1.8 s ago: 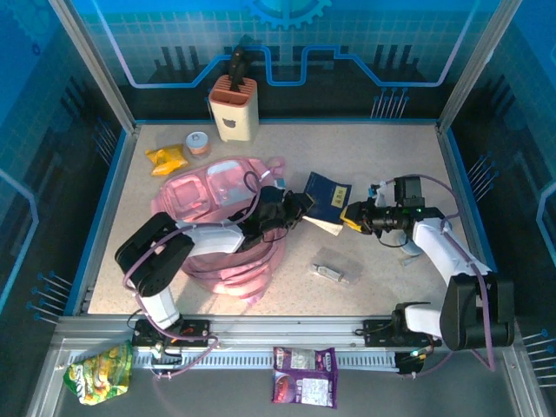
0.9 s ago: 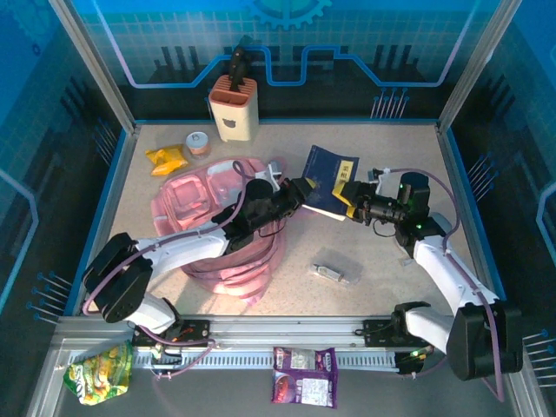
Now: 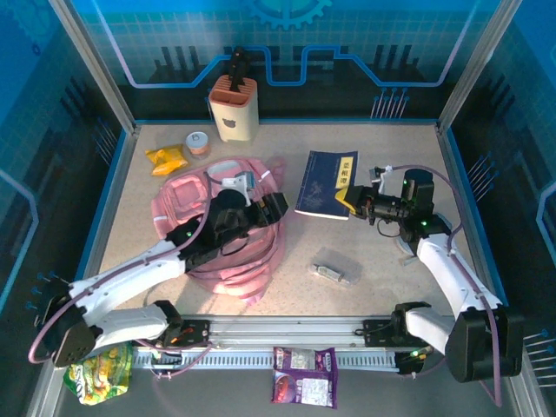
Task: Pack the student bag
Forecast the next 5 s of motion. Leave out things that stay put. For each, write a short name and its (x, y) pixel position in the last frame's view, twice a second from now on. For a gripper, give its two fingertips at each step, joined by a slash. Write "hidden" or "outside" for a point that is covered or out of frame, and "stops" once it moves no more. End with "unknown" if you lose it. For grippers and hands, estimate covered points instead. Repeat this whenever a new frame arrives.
pink backpack: (222, 224) (222, 224) (222, 224) (220, 222) (222, 219) (225, 221) (231, 222) stops
dark blue book with yellow label: (327, 185) (325, 203) (325, 204) (325, 204) (327, 211) (294, 236) (250, 231) (243, 224) (240, 220) (237, 216) hidden
robot's left gripper: (266, 203)/(285, 198) (233, 235)/(256, 242) (238, 233)/(258, 246) (248, 233)/(253, 238) (250, 217)/(251, 217) (242, 187)/(243, 187) (243, 183)/(244, 183) (242, 182)/(243, 182) (243, 182)/(243, 182) (243, 182)/(244, 183) (247, 207)/(264, 211)
robot's right gripper: (337, 196)/(338, 197) (337, 214)/(337, 215) (336, 215)/(337, 216) (336, 215)/(337, 216) (338, 221)/(339, 222) (305, 243)/(306, 244) (261, 236)/(262, 237) (259, 227)/(270, 230) (266, 249)/(269, 249) (260, 235)/(264, 235) (288, 248)/(302, 244)

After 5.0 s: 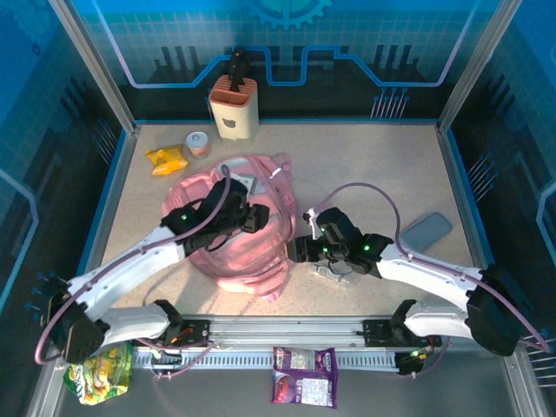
pink backpack: (234, 222) (234, 222) (234, 222) (234, 222) (236, 219) (239, 205) (245, 199) (255, 200) (262, 199) stops
robot's left gripper: (247, 207)/(264, 211) (187, 242)/(210, 233) (167, 254)/(180, 239) (171, 244)/(180, 232) (185, 233)/(185, 233) (202, 237)/(202, 237) (221, 244)/(221, 244) (237, 245)/(237, 245) (248, 246)/(249, 246) stops
robot's right gripper: (288, 248)/(302, 245) (283, 280)/(302, 271) (276, 287)/(297, 278) (271, 287)/(293, 279) (271, 270)/(294, 264) (286, 225)/(309, 224) (295, 217)/(322, 212) (273, 272)/(293, 260) (254, 270)/(267, 263) (254, 262)/(264, 257) (258, 255)/(260, 254)

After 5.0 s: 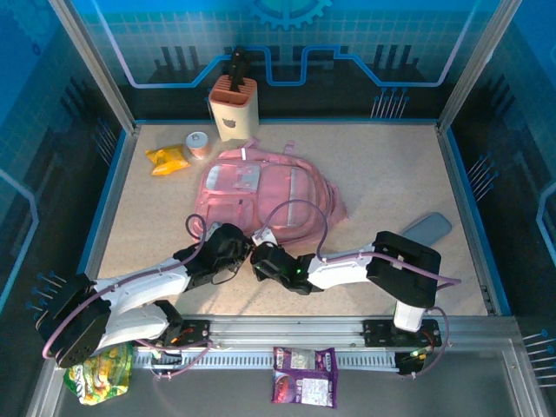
pink backpack: (265, 199) (264, 199) (260, 199) (257, 200) (255, 202) (253, 205) (252, 206) (251, 206) (248, 208) (244, 211) (244, 211)
robot's left gripper: (250, 244)/(250, 244) (248, 242)/(248, 242) (236, 240)/(237, 239) (227, 236)/(227, 236) (209, 222)/(209, 221) (213, 239)/(225, 227) (238, 263)/(247, 252) (246, 254)/(246, 254) (220, 249)/(220, 249) (200, 240)/(200, 240) (203, 240)/(203, 239)
robot's right gripper: (257, 255)/(260, 254) (266, 256)/(266, 256) (300, 255)/(301, 254) (321, 245)/(322, 245) (276, 271)/(276, 271) (269, 274)/(270, 274) (271, 275)/(271, 275) (280, 270)/(281, 270) (305, 255)/(305, 255) (281, 265)/(282, 265) (274, 266)/(279, 262)

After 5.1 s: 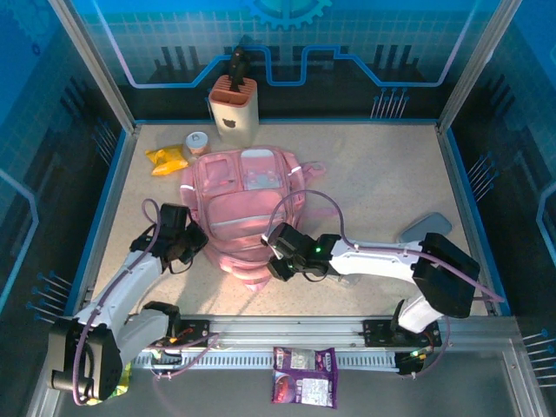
robot's left gripper: (203, 240)/(203, 240) (201, 241)/(201, 241) (196, 235)/(197, 235) (191, 226)/(203, 216) (220, 260)/(233, 247) (234, 266)/(241, 257) (231, 256)/(232, 255) (209, 253)/(210, 252) (196, 246)/(197, 246) (192, 242)/(193, 241) (183, 239)/(190, 231)
robot's right gripper: (273, 267)/(278, 262) (280, 259)/(281, 258) (284, 259)/(285, 258) (266, 269)/(267, 269) (266, 268)/(267, 267) (265, 269)/(266, 268) (267, 265)/(268, 264) (282, 257)/(283, 257) (295, 240)/(296, 240) (298, 228)/(299, 228) (293, 232)/(310, 226)

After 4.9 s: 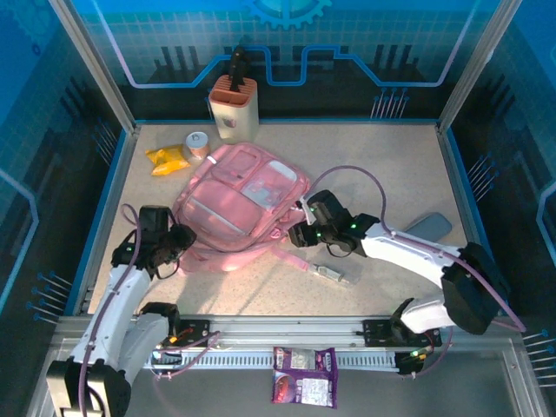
pink backpack: (240, 206) (240, 206) (240, 206) (240, 206) (240, 206) (240, 206) (239, 205) (246, 200) (259, 193) stops
robot's left gripper: (185, 242)/(191, 236) (216, 242)/(227, 235) (248, 243)/(263, 237) (244, 243)/(259, 236) (241, 246)/(256, 238) (240, 249)/(255, 241) (242, 252)/(257, 245) (241, 249)/(255, 241) (229, 223)/(247, 214) (255, 231)/(272, 227) (276, 218)/(289, 217)
robot's right gripper: (293, 233)/(307, 227) (289, 214)/(307, 215) (279, 212)/(297, 216) (280, 211)/(293, 214) (279, 206)/(289, 209) (280, 207)/(290, 211) (283, 206)/(283, 207) (283, 197)/(283, 197) (293, 192)/(293, 193) stops

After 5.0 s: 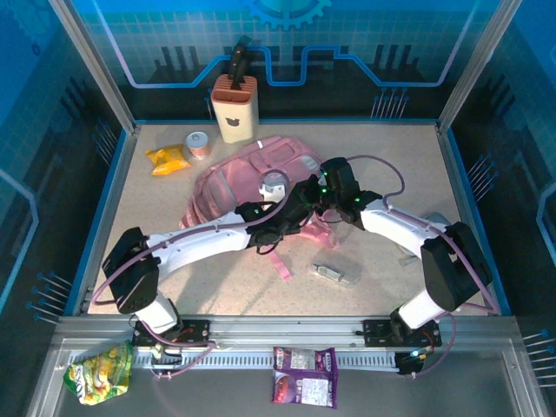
robot's left gripper: (276, 219)/(289, 217) (275, 209)/(285, 207) (269, 208)/(275, 207) (260, 210)/(268, 209) (262, 211)/(270, 210) (266, 210)/(268, 210) (263, 211)/(269, 210) (264, 213)/(267, 212) (252, 223)/(256, 222) stops

